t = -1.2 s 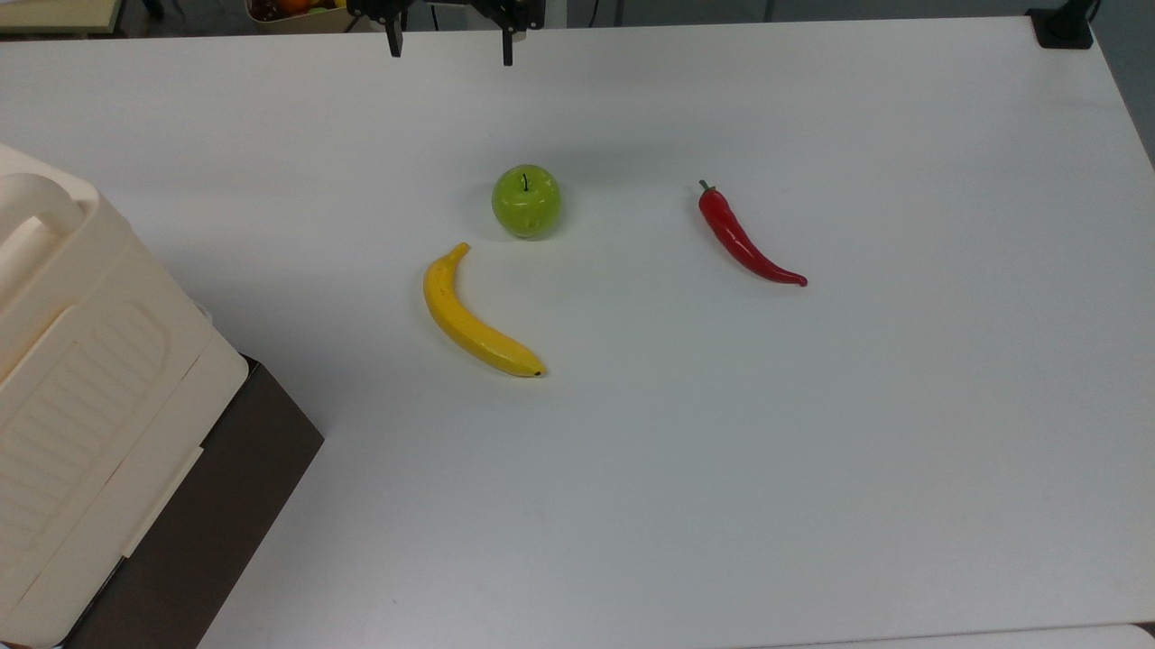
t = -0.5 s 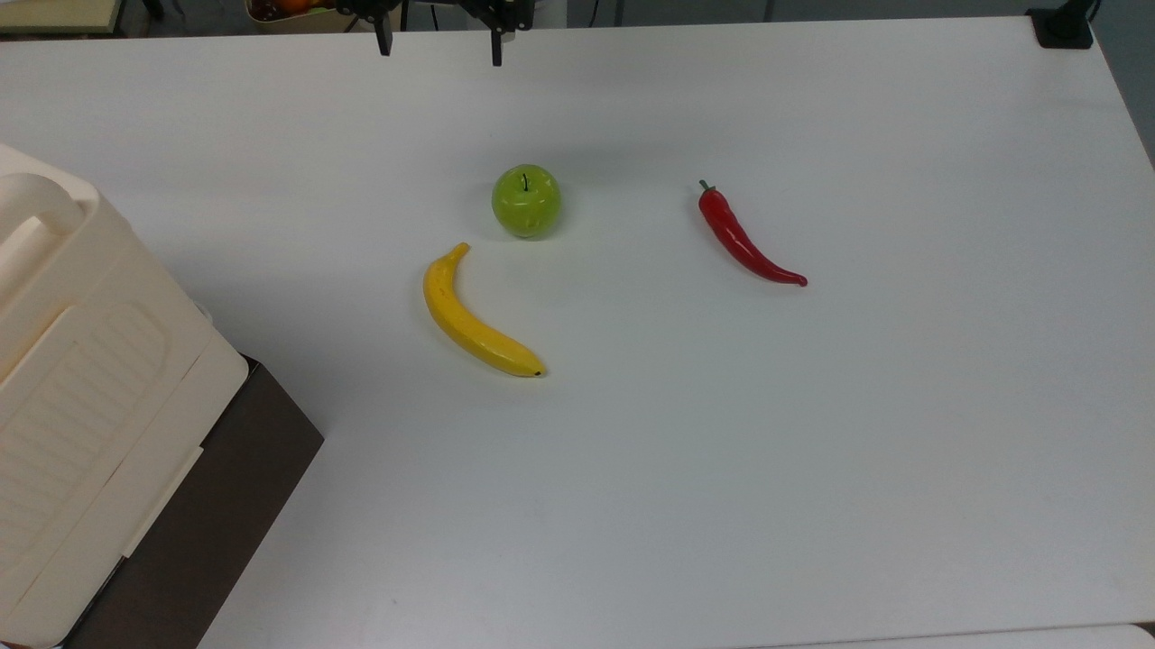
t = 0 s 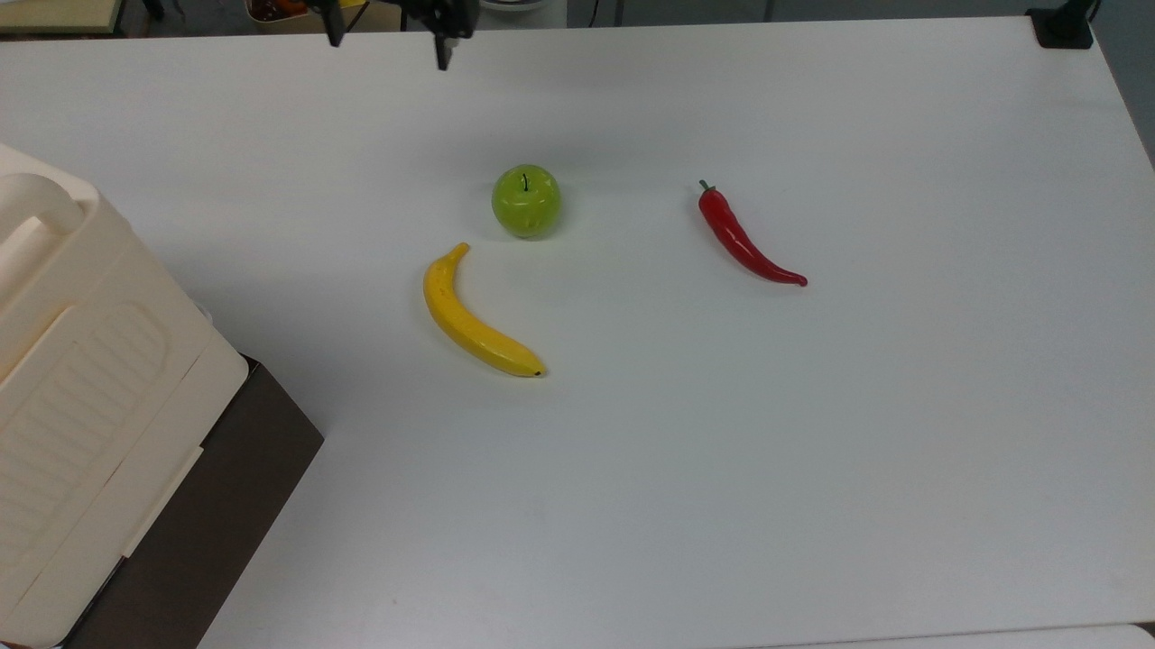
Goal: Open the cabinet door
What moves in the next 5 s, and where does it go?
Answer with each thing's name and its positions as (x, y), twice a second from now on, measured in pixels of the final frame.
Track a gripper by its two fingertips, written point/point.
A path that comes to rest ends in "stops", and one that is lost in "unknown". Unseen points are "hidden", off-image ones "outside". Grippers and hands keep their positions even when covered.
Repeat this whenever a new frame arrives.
cream plastic cabinet door: (65, 220) (65, 220) (65, 220) (65, 220) (65, 220) (65, 220) (65, 220) (67, 218) (73, 211) (85, 193) (94, 174)
gripper: (347, 44)/(444, 66) (250, 62)/(346, 92) (178, 152)/(273, 187) (140, 219)/(233, 253) (103, 236)/(186, 268) (116, 257)/(166, 277) (134, 266)/(160, 277) (142, 269)/(160, 276) (159, 249)/(176, 256) (176, 216)/(205, 228) (166, 125)/(259, 162)

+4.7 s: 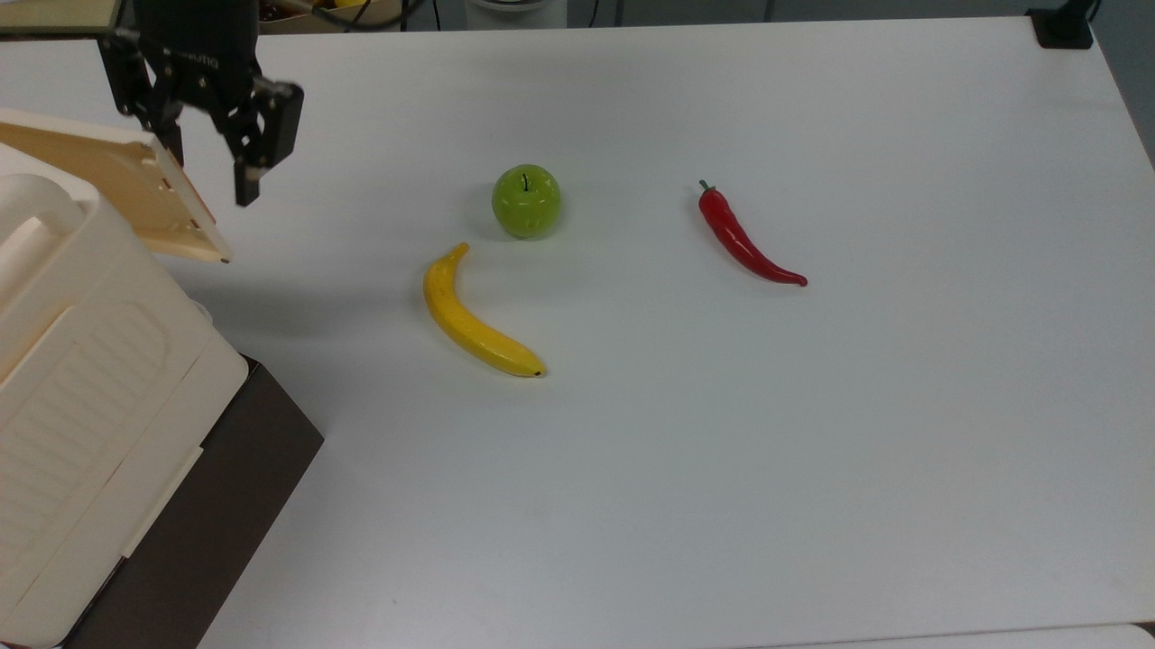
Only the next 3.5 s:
cream plastic cabinet door: (90, 182) (97, 166) (99, 159) (101, 148) (101, 113) (83, 67) (59, 47) (43, 41)
gripper: (177, 177)/(242, 203) (144, 76)/(247, 117) (79, 36)/(195, 78) (80, 119)/(193, 159) (104, 95)/(213, 134) (120, 39)/(231, 69) (114, 7)/(222, 30) (206, 27)/(313, 39)

